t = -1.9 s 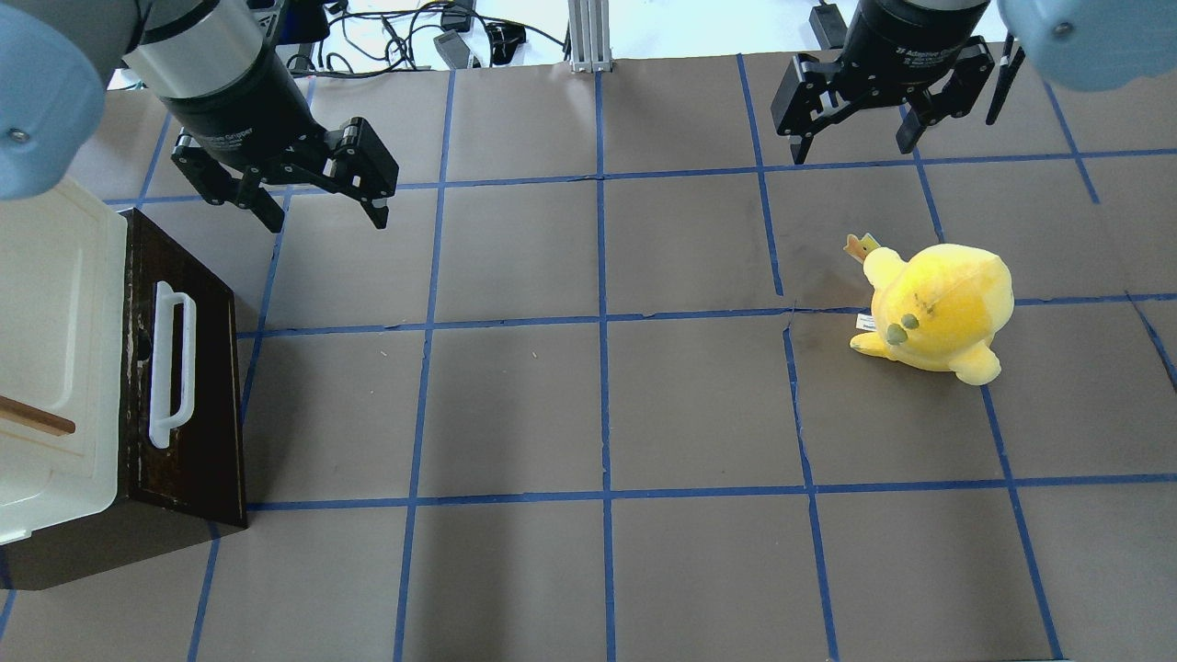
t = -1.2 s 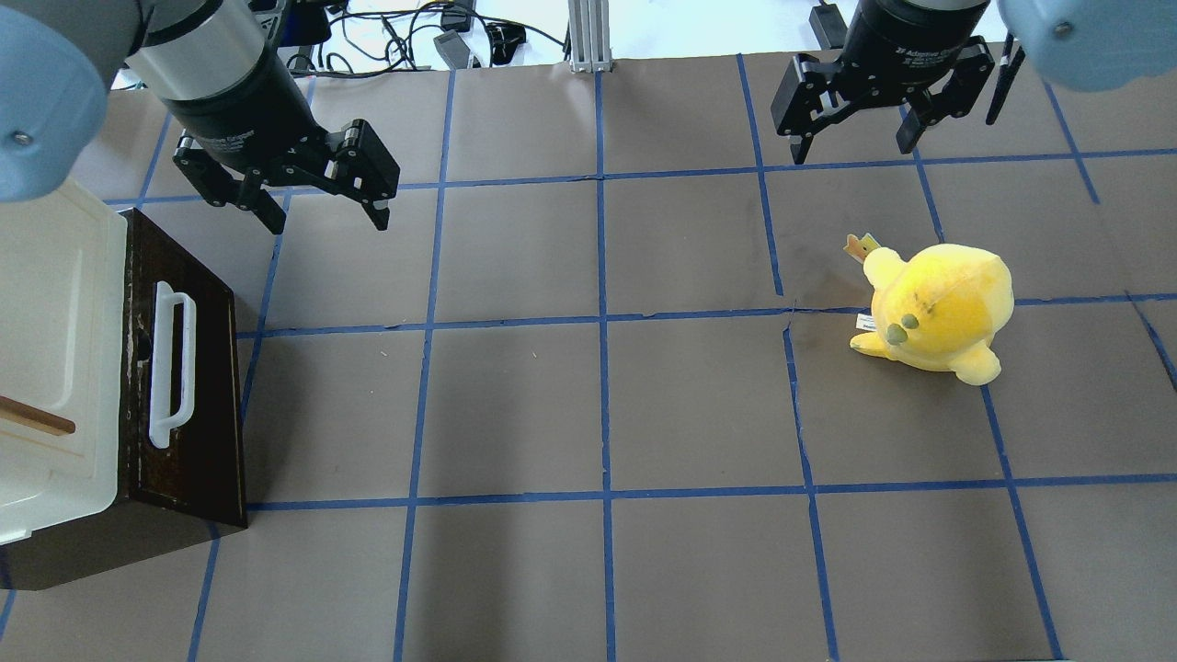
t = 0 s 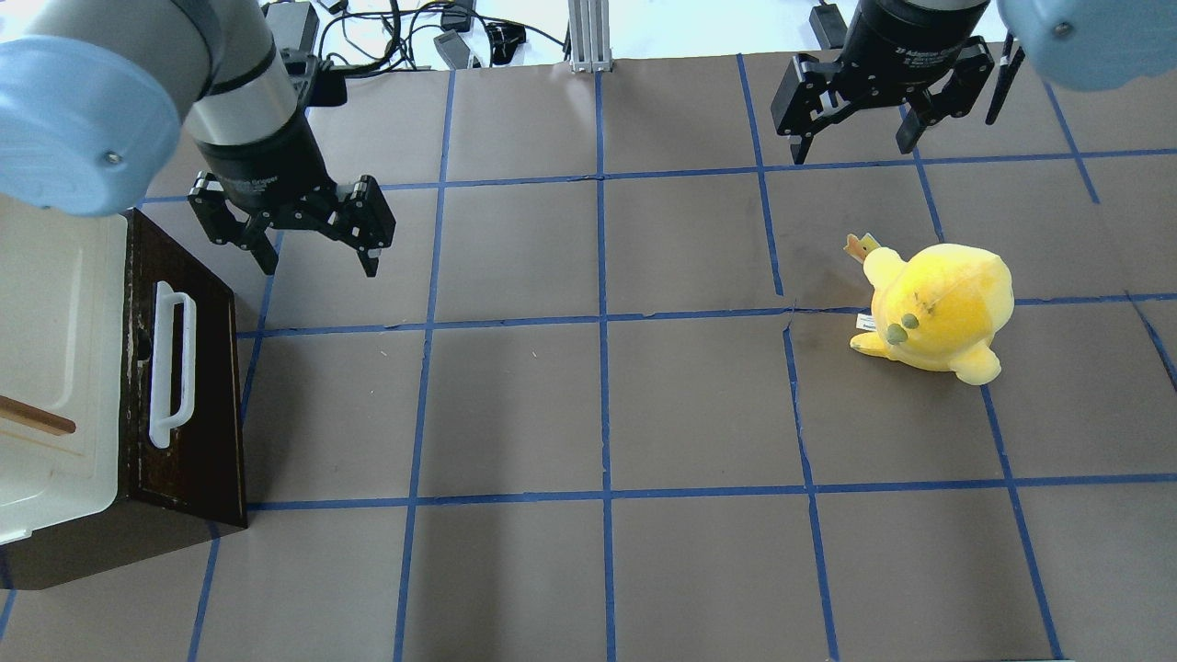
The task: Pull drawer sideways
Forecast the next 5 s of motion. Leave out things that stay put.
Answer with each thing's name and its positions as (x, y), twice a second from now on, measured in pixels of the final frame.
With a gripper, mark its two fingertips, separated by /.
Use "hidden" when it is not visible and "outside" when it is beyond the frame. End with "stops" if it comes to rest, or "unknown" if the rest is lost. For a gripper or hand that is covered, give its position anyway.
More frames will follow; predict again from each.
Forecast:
robot's left gripper: (279, 272)/(370, 273) (247, 322)/(333, 337) (216, 333)/(288, 369) (194, 331)/(261, 369) (168, 347)/(236, 382) (176, 358)/(225, 383) (183, 363)/(210, 378) (184, 365)/(201, 374) (182, 362)/(198, 371) (189, 359)/(206, 369) (194, 355)/(211, 365)

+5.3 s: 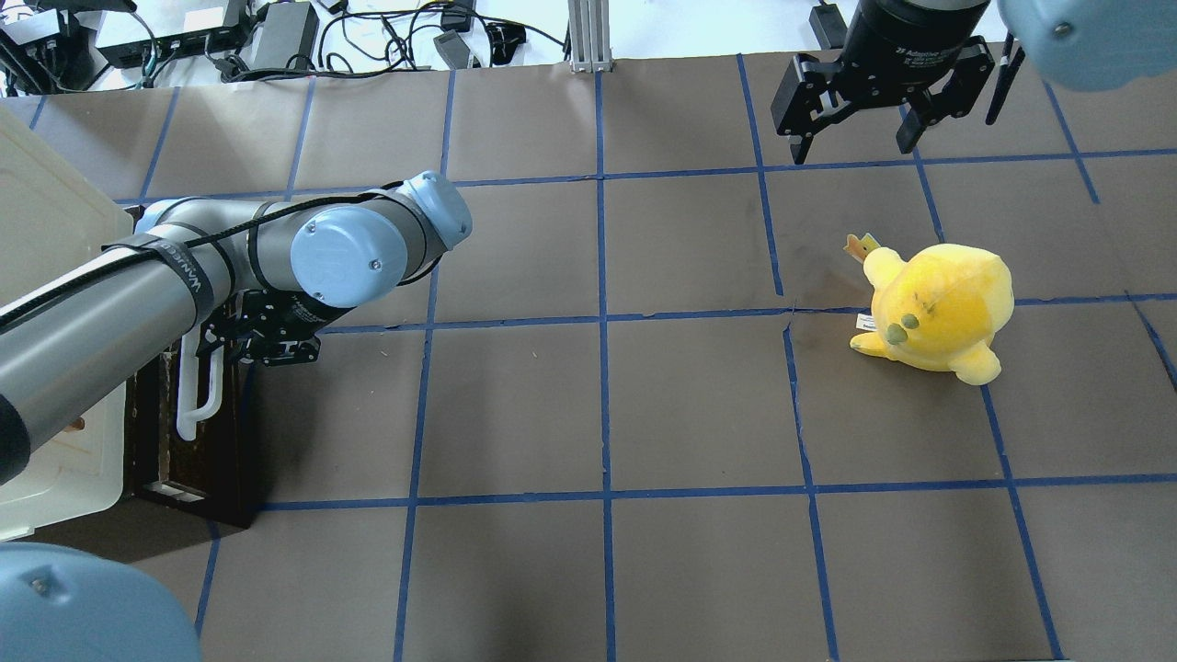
robot's left gripper: (201, 355)/(217, 364) (204, 348)/(233, 365) (195, 334)/(256, 372) (207, 352)/(236, 370) (211, 355)/(229, 366) (217, 348)/(233, 358) (230, 346)/(246, 356) (240, 345)/(255, 355) (247, 345)/(262, 355) (265, 340)/(281, 349) (279, 339)/(294, 349)

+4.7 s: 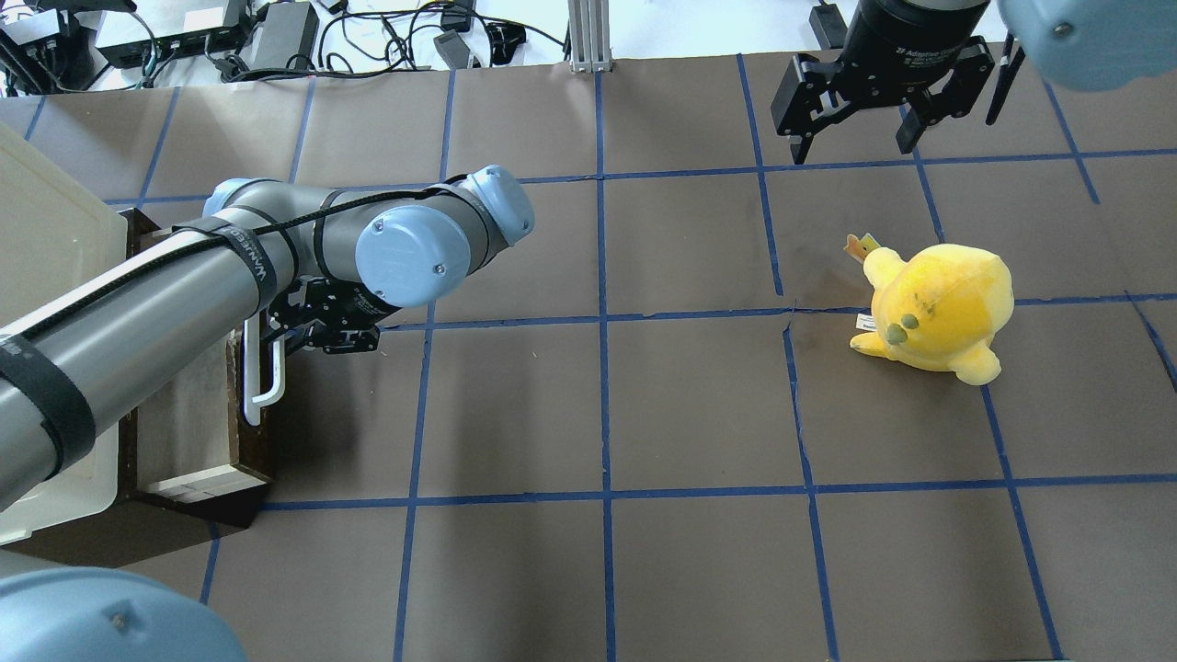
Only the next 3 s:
robot's left gripper: (271, 340)/(286, 350) (282, 339)/(297, 349) (275, 330)/(319, 357) (289, 296)/(368, 327) (302, 283)/(397, 297) (299, 285)/(400, 283) (288, 254)/(385, 244)

